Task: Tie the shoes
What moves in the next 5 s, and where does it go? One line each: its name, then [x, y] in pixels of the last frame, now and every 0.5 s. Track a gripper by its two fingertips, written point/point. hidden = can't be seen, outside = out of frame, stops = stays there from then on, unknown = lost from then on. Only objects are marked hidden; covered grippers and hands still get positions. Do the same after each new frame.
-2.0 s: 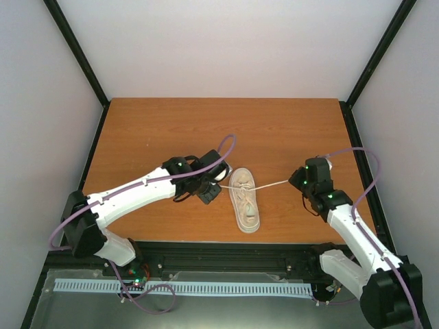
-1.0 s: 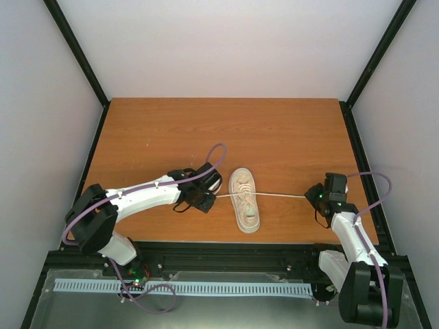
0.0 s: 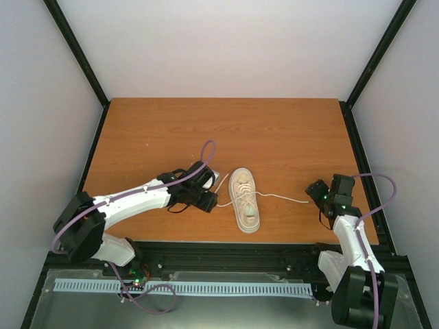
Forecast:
beige sneaker: [244, 200] [244, 200] [244, 200] [244, 200] [242, 195] [234, 180] stops
cream shoelace: [249, 193] [248, 193] [247, 193] [245, 193] [240, 187] [233, 176] [233, 175] [237, 175] stops
robot's left gripper: [203, 197]/[216, 203] [213, 189]/[230, 197] [214, 187]/[231, 191] [206, 188]/[219, 191] [212, 184]/[213, 184] [195, 176]/[196, 176] [180, 180]/[199, 181] [210, 182]/[221, 186] [218, 183]/[222, 186] [221, 177]/[221, 177] [227, 170]/[227, 171]
robot's right gripper: [311, 186]/[324, 201] [262, 179]/[277, 184] [251, 202]/[266, 203] [248, 207]/[262, 207] [251, 202]/[254, 202] [244, 184]/[246, 184] [242, 179]/[257, 180] [268, 172]/[286, 178] [274, 175]/[291, 182] [274, 179]/[291, 184] [267, 180]/[283, 183]

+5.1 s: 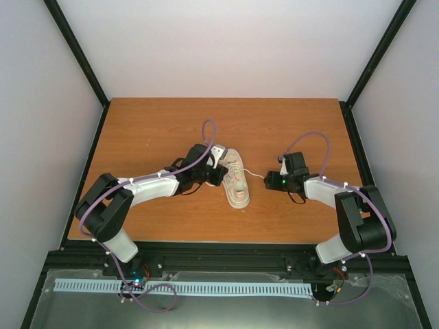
cream shoelace: [237, 173] [235, 175] [235, 175] [236, 175] [236, 175] [233, 168] [230, 169] [229, 170] [227, 171] stops
robot's left gripper: [227, 170]/[227, 170] [225, 168]/[226, 169] [226, 169]/[226, 169] [228, 170]/[228, 171] [228, 172]/[228, 172] [229, 172]/[229, 172] [229, 173]/[229, 174] [230, 173]/[230, 173] [230, 173]/[230, 174] [216, 164]/[228, 169] [217, 151]/[228, 154]
robot's right gripper: [264, 181]/[279, 183] [247, 192]/[260, 192] [246, 196]/[260, 195] [253, 193]/[264, 193] [262, 189]/[262, 189] [255, 151]/[255, 151] [236, 155]/[249, 157] [234, 167]/[242, 166] [229, 171]/[232, 170] [231, 172]/[232, 172] [233, 176]/[233, 176]

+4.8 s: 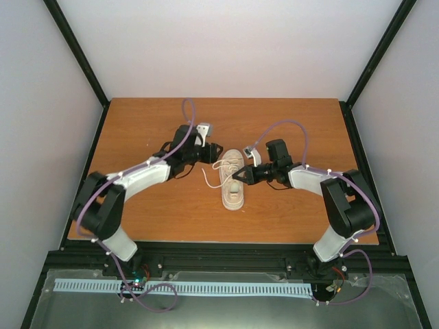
cream shoelace: [224, 171] [224, 171] [224, 171] [223, 171] [222, 172] [226, 175] [232, 178] stops
robot's left gripper: [212, 148]/[223, 150] [218, 156]/[229, 159] [221, 161]/[227, 163] [218, 159]/[218, 159] [209, 163]/[209, 163] [224, 188]/[225, 188] [251, 200]/[251, 200] [233, 180]/[244, 188] [219, 170]/[225, 173] [229, 173]/[234, 176] [231, 173]/[234, 175]

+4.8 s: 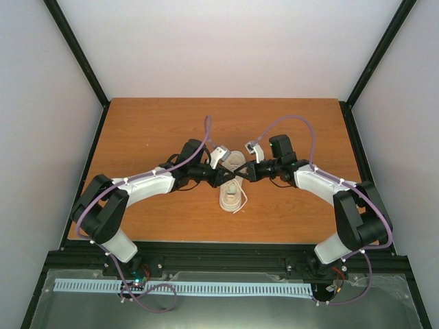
robot's left gripper: [232, 174]/[234, 175] [225, 171]/[229, 175] [227, 171]/[231, 175] [228, 173]/[232, 176] [233, 175]/[233, 175] [226, 175]/[226, 175] [223, 179]/[223, 179] [220, 181]/[220, 181] [223, 190]/[223, 190] [222, 190]/[222, 190] [213, 196]/[213, 196]
robot's right gripper: [234, 173]/[234, 172] [232, 172]/[232, 171] [230, 173]/[231, 173] [230, 173]/[231, 173] [231, 173]/[231, 173] [231, 179]/[239, 176] [232, 202]/[243, 201] [235, 197]/[236, 197] [241, 185]/[241, 185] [247, 182]/[248, 182] [237, 186]/[238, 186]

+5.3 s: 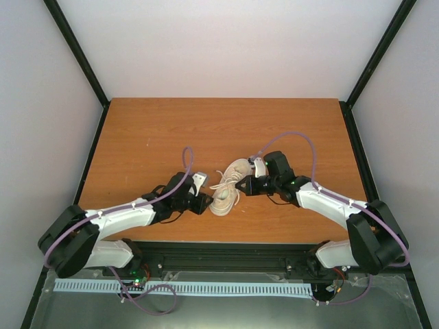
robot's left gripper: [207, 197]/[213, 200] [207, 173]/[215, 175] [223, 182]/[227, 183] [225, 180]/[227, 181] [227, 179]/[227, 179] [226, 175]/[226, 175] [224, 177]/[224, 177] [222, 179]/[223, 179] [223, 178]/[223, 178] [222, 181]/[222, 181] [223, 184]/[223, 184]
robot's right gripper: [236, 186]/[236, 186] [239, 195]/[239, 195] [238, 196]/[239, 196] [238, 196]/[238, 196] [238, 196]/[238, 196] [234, 183]/[234, 183] [226, 181]/[226, 181] stops

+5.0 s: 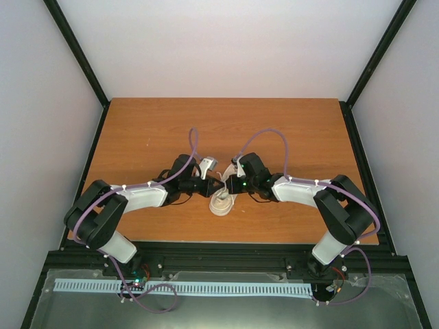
robot's left gripper: [223, 184]/[223, 185] [214, 177]/[220, 179] [219, 175]/[223, 176] [221, 179]/[225, 179] [222, 180]/[226, 180] [223, 179]/[228, 179] [226, 180]/[228, 180] [228, 179]/[230, 179] [230, 178]/[230, 178] [230, 178]/[230, 178] [231, 174]/[232, 173]
robot's right gripper: [225, 184]/[225, 184] [225, 184]/[225, 184] [225, 184]/[225, 184] [225, 184]/[225, 184] [225, 184]/[226, 184] [225, 184]/[226, 184] [226, 184]/[226, 184] [226, 185]/[227, 185] [230, 183]/[230, 183] [234, 180]/[244, 178] [217, 188]/[226, 180]

